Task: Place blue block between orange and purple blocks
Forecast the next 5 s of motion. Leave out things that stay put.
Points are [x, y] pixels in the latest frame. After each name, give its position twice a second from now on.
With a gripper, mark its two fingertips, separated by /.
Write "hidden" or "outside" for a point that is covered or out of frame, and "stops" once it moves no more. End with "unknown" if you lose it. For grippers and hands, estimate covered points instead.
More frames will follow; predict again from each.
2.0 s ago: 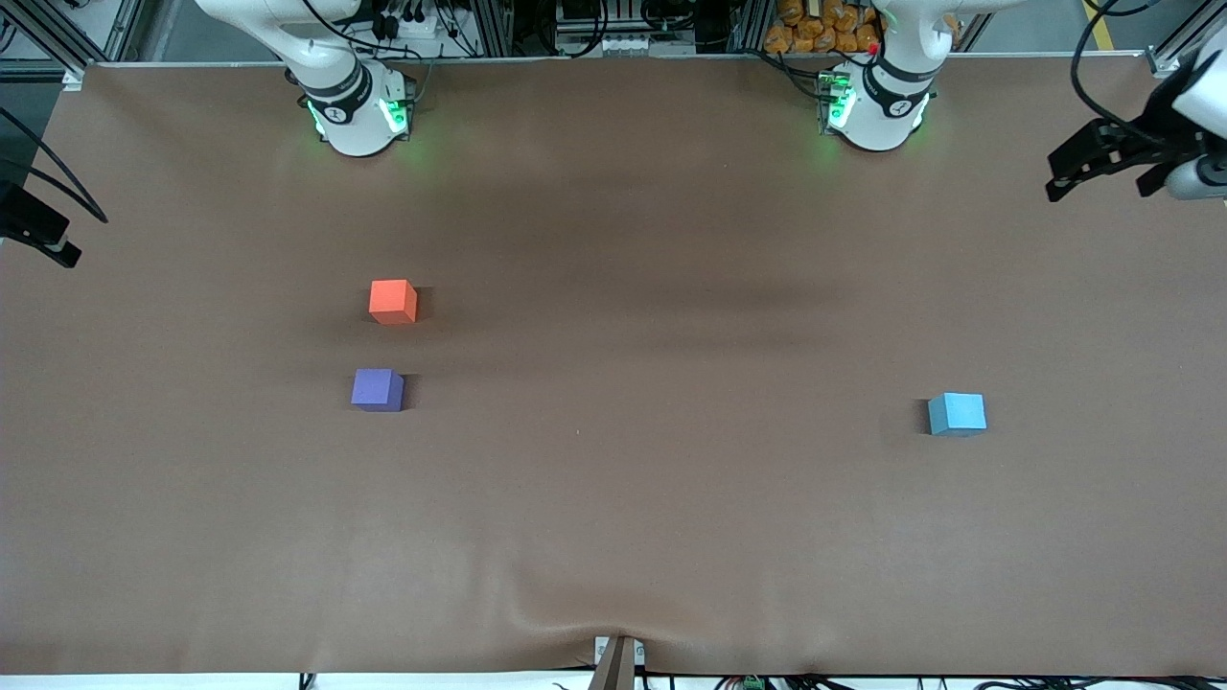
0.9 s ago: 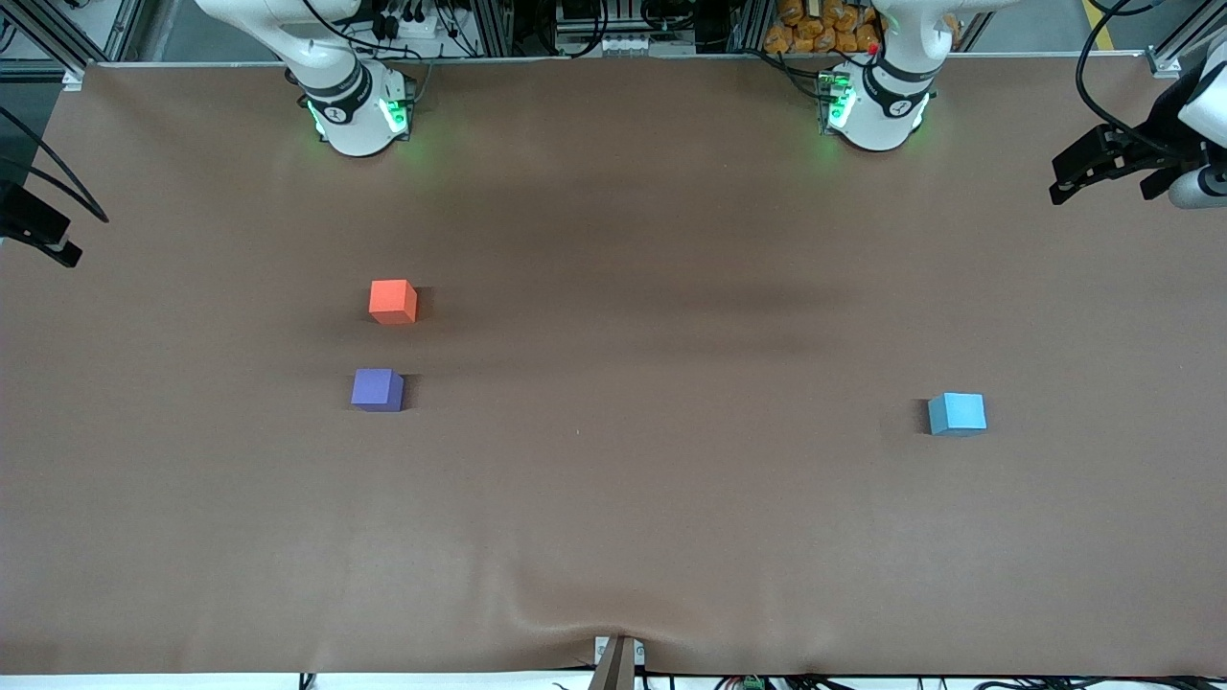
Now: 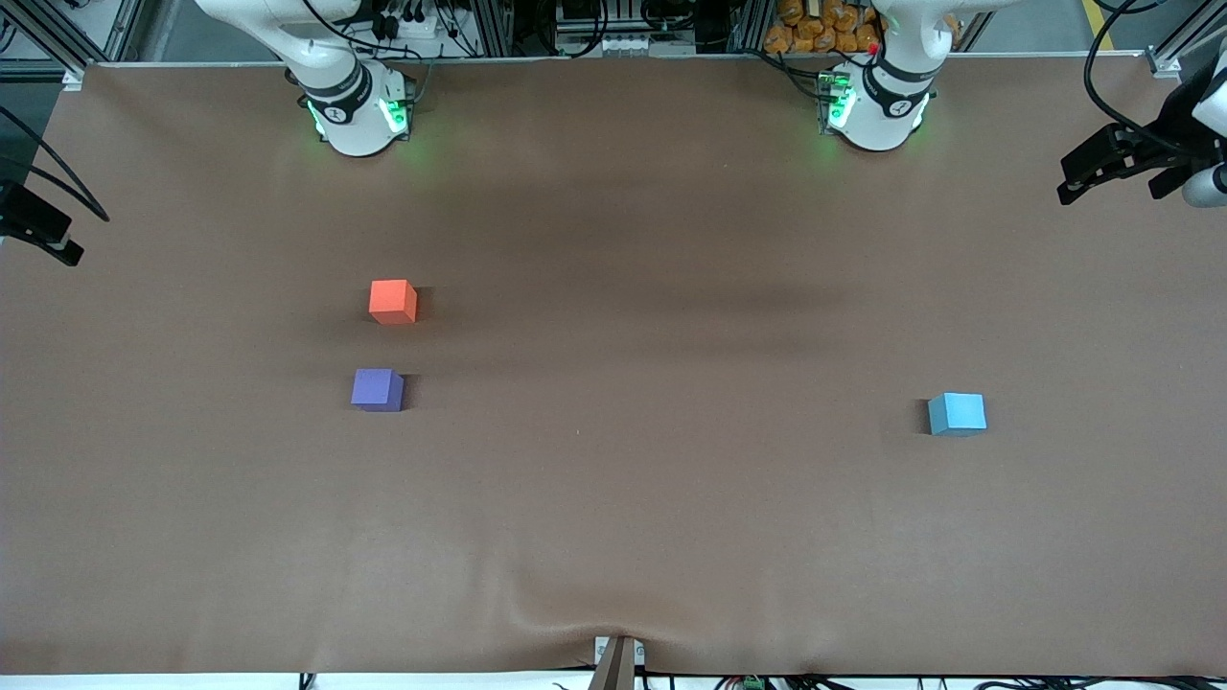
blue block: [957, 414] [957, 414] [957, 414] [957, 414] [957, 414] [957, 414] [957, 414] [957, 414] [934, 414] [878, 414] hidden
robot's left gripper: [1064, 198]/[1148, 191] [1064, 201]/[1148, 194] [1046, 238]/[1126, 231] [1021, 299]/[1094, 294] [969, 378]/[1031, 375] [942, 429]/[997, 426] [953, 425]/[1007, 422] [940, 419]/[993, 417] [931, 420]/[965, 419] [829, 409]/[863, 417] [644, 359]/[677, 373]

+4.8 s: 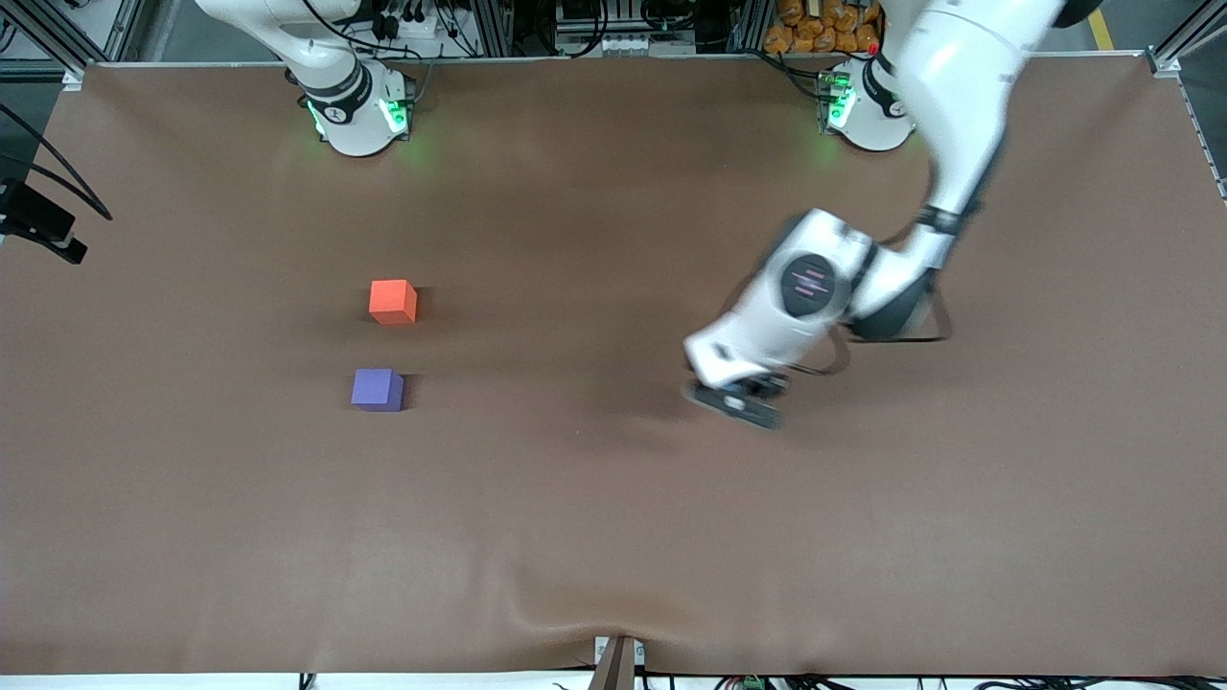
blue block: hidden hidden hidden hidden [562, 341] [562, 341] [562, 341] [562, 341] [562, 341] [562, 344] [520, 345]
robot's left gripper: [700, 379]/[734, 393] [585, 344]/[617, 358] [551, 335]/[579, 349] [539, 321]/[584, 339] [638, 322]/[705, 329] [861, 331]/[942, 324] [1070, 338]/[1152, 327] [1112, 331]/[1196, 319] [1118, 324]/[1203, 314] [1103, 310]/[1188, 301] [1077, 257]/[1162, 249]
robot's right gripper: outside/[79, 256] outside/[80, 256] [7, 258]/[91, 262] [106, 304]/[182, 303] [242, 305]/[306, 309] [417, 329]/[473, 347] [505, 337]/[556, 353] [525, 339]/[572, 357] [538, 332]/[582, 351] [551, 333]/[578, 345] [511, 332]/[540, 342]

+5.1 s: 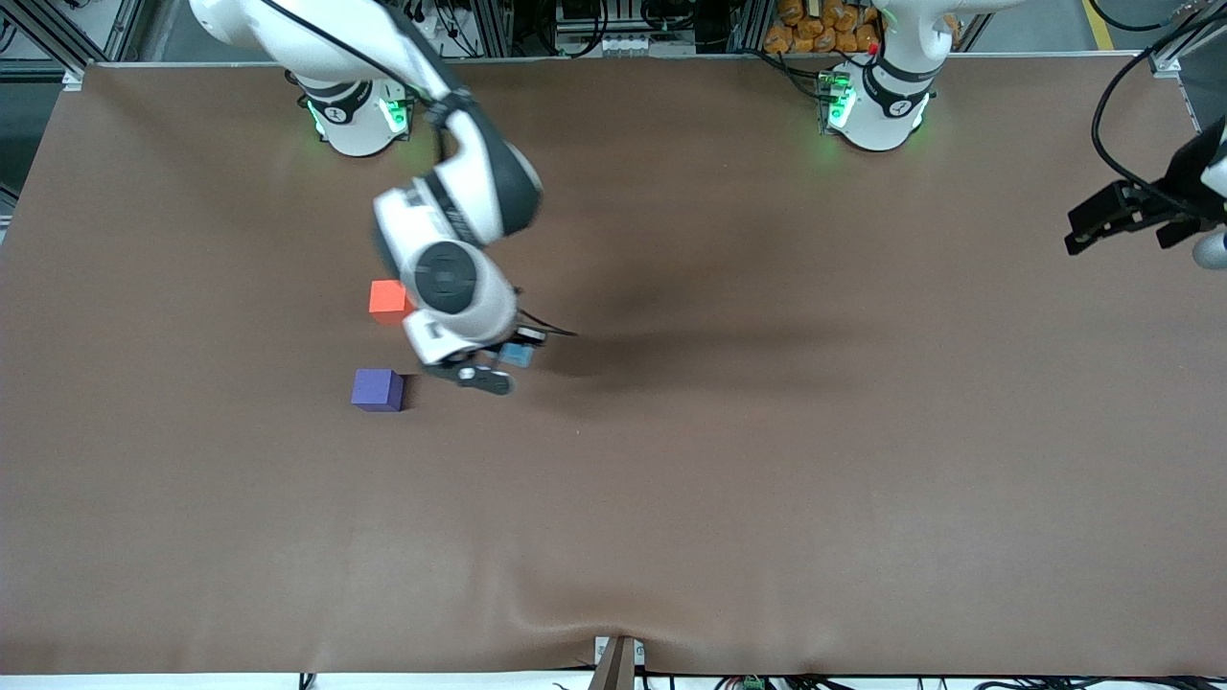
blue block: [512, 345] [414, 336] [374, 335] [370, 337] [375, 338] [380, 339] stops
robot's left gripper: [1073, 249]/[1158, 242] [1067, 236]/[1150, 227] [1037, 233]/[1121, 228] [1042, 232]/[1126, 227] [1072, 227]/[1157, 218] [1075, 212]/[1160, 202] [1060, 213]/[1146, 205] [1039, 217]/[1124, 211] [1029, 217]/[1114, 213] [1036, 216]/[1121, 212] [1040, 209]/[1125, 204]
robot's right gripper: [494, 331]/[524, 340] [386, 327]/[419, 331] [349, 329]/[379, 329] [346, 331]/[376, 331] [354, 334]/[383, 333] [362, 334]/[390, 333] [365, 336]/[393, 336] [366, 337]/[394, 336] [347, 339]/[400, 342] [287, 338]/[350, 342] [159, 300]/[234, 312]

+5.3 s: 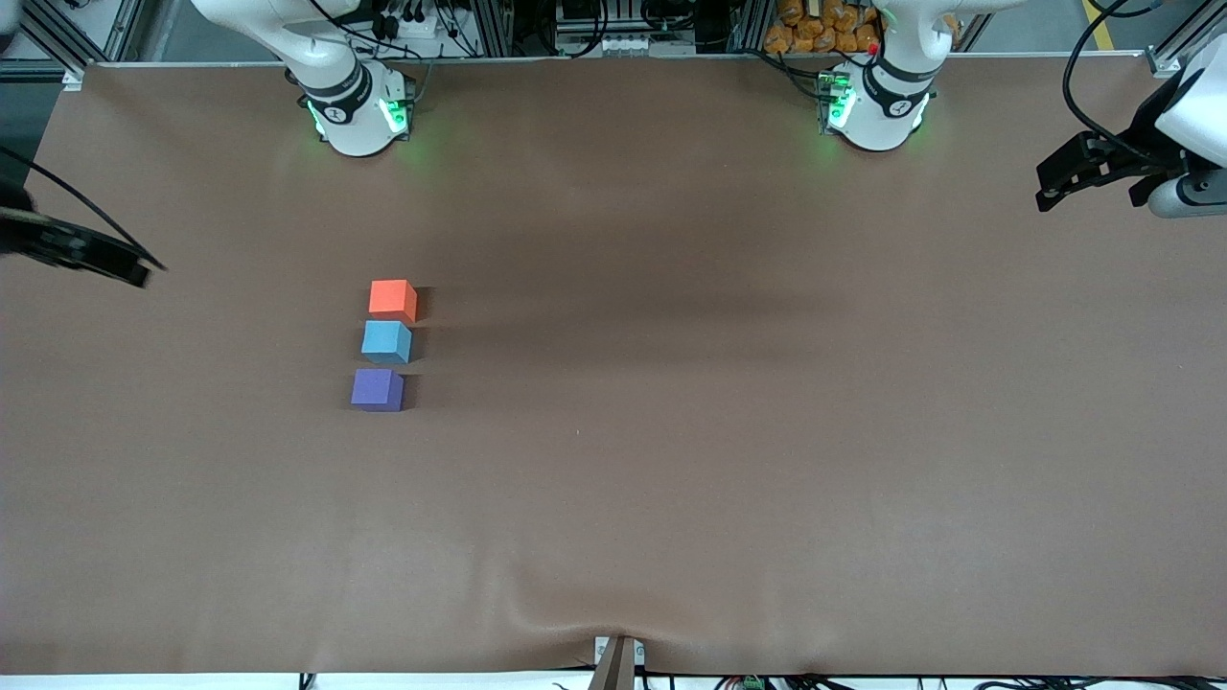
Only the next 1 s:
robot's right gripper: [62, 257]/[141, 277] [40, 241]/[113, 263] [33, 245]/[106, 266]

